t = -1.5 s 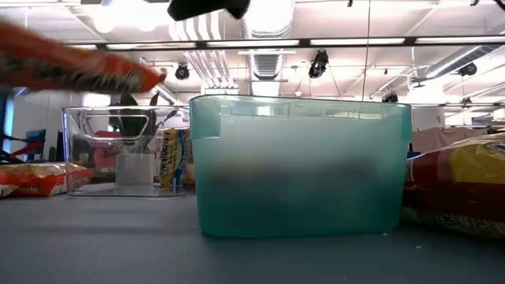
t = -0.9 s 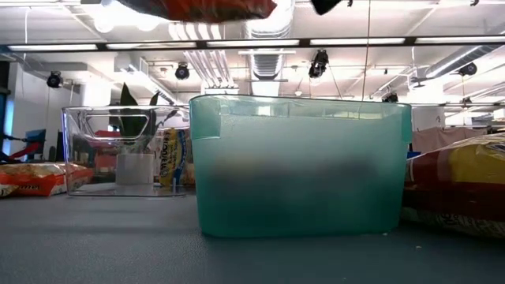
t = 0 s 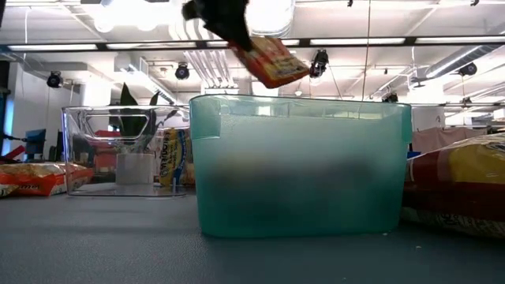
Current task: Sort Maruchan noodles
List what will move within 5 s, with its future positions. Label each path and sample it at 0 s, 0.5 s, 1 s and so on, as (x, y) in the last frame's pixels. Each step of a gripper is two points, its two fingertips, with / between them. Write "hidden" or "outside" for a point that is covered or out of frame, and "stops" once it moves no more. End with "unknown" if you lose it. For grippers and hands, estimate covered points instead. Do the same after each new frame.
robot's left gripper: (241, 48)/(246, 47) (275, 64)/(280, 63) (287, 103)/(292, 102) (285, 124)/(290, 125) (281, 127)/(286, 129) (281, 127)/(287, 129) (284, 126)/(292, 129) (295, 116)/(304, 120) (309, 76)/(317, 77) (288, 91)/(294, 92) (266, 51)/(272, 45)
robot's right gripper: outside outside outside outside outside outside outside outside outside outside outside/(376, 9)

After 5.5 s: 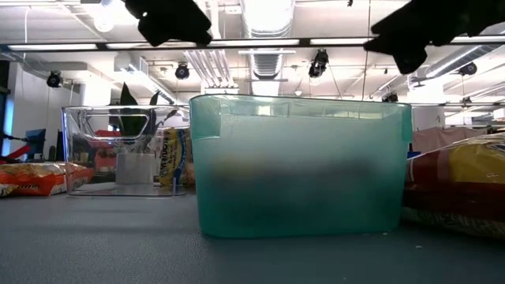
robot's left gripper: (212, 38)/(211, 26) (200, 57)/(199, 48) (203, 59)/(204, 52) (221, 32)/(222, 25) (229, 14)/(230, 11) stops
robot's right gripper: (370, 35)/(363, 48) (350, 51)/(348, 65) (385, 76)/(381, 91) (435, 84)/(426, 97) (460, 76)/(444, 95) outside/(457, 124) outside/(452, 151) outside/(459, 160) outside/(482, 183) outside/(485, 181) outside/(487, 169)

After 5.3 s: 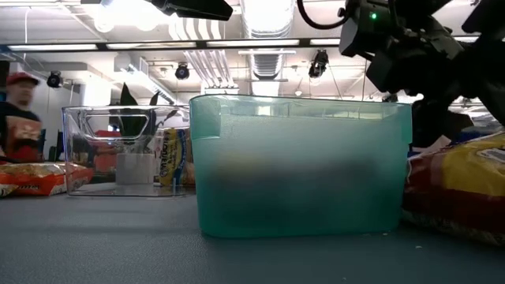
teal plastic bin: (300, 166) (300, 166) (300, 166) (300, 166) (300, 166) (300, 166) (300, 166) (295, 166) (274, 165) (262, 165) (262, 165)
red and yellow noodle packet: (459, 186) (459, 186) (458, 186) (458, 186) (457, 187) (457, 187) (457, 187) (455, 186) (448, 186) (443, 185) (442, 185)
blue and yellow soy sauce noodle packet: (466, 160) hidden hidden hidden hidden hidden (469, 160) (467, 140) (454, 117) (397, 87) (330, 53)
robot's left gripper: (229, 15)/(231, 11) (229, 15)/(230, 11) (229, 15)/(231, 11) (229, 15)/(231, 11) (228, 15)/(230, 11) (228, 15)/(230, 11) (229, 15)/(230, 11) (229, 14)/(231, 10) (230, 11)/(232, 6) (233, 3)/outside outside
robot's right gripper: outside/(481, 152) (494, 126)/(477, 139) (501, 128)/(473, 150) outside/(486, 188) outside outside outside (492, 113)/(470, 130) (459, 92)/(445, 103) (390, 57)/(381, 65) (329, 23)/(324, 29)

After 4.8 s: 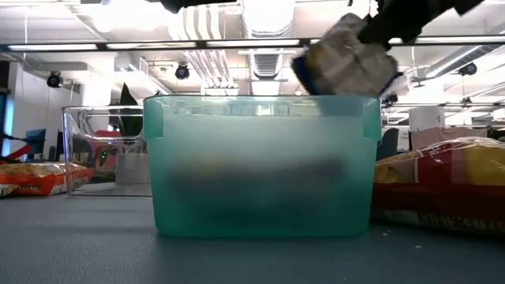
blue and yellow soy sauce noodle packet: (347, 63) (303, 38) (294, 16) (292, 12) (284, 13) (235, 29) (191, 44) (189, 51) (212, 18) (226, 4) (229, 2)
robot's left gripper: outside outside outside outside outside (227, 9)/(231, 4) (184, 23)/(186, 21) (186, 37)/(183, 42) outside/(200, 3) outside outside
robot's right gripper: (355, 41)/(347, 48) (316, 12)/(312, 18) outside outside outside/(305, 3) outside/(316, 14) (319, 12)/(314, 29) (313, 25)/(311, 47) (291, 16)/(290, 49) outside/(246, 26) outside/(229, 18)

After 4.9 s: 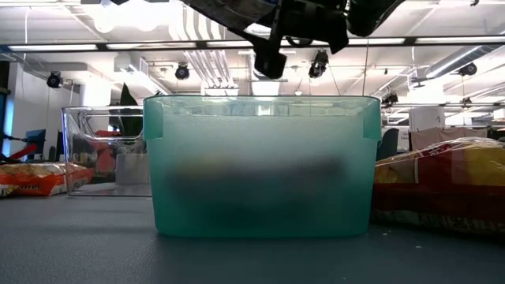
blue and yellow soy sauce noodle packet: (229, 2) hidden hidden hidden (230, 4) (236, 20) (242, 33) (262, 31) (282, 30) stops
robot's left gripper: outside outside outside outside outside outside outside outside outside outside (264, 12)/outside
robot's right gripper: outside/(229, 25) outside/(234, 7) outside outside outside/(236, 14) (241, 0)/(237, 19) (243, 6)/(240, 20) (273, 3)/(271, 16) outside/(287, 11) stops

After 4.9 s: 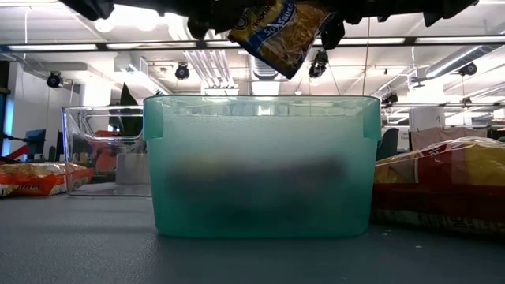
blue and yellow soy sauce noodle packet: (280, 30) (279, 38) (263, 44) (204, 40) hidden hidden hidden hidden hidden hidden hidden
robot's left gripper: (262, 10)/outside (266, 13)/(271, 5) (263, 2)/outside (199, 8)/(199, 7) (183, 77)/(182, 77) (179, 88)/(179, 88) (194, 62)/(193, 59) (210, 26)/(209, 24) (221, 38)/(221, 36) (205, 37)/(205, 34) (224, 63)/(225, 61)
robot's right gripper: outside/(285, 7) outside/(284, 10) outside/(285, 10) outside/(296, 0) outside/(289, 18) outside/(289, 22) (303, 30)/(299, 53) (318, 53)/(323, 83) (344, 83)/(354, 105) (282, 113)/(295, 126) (280, 133)/(294, 143)

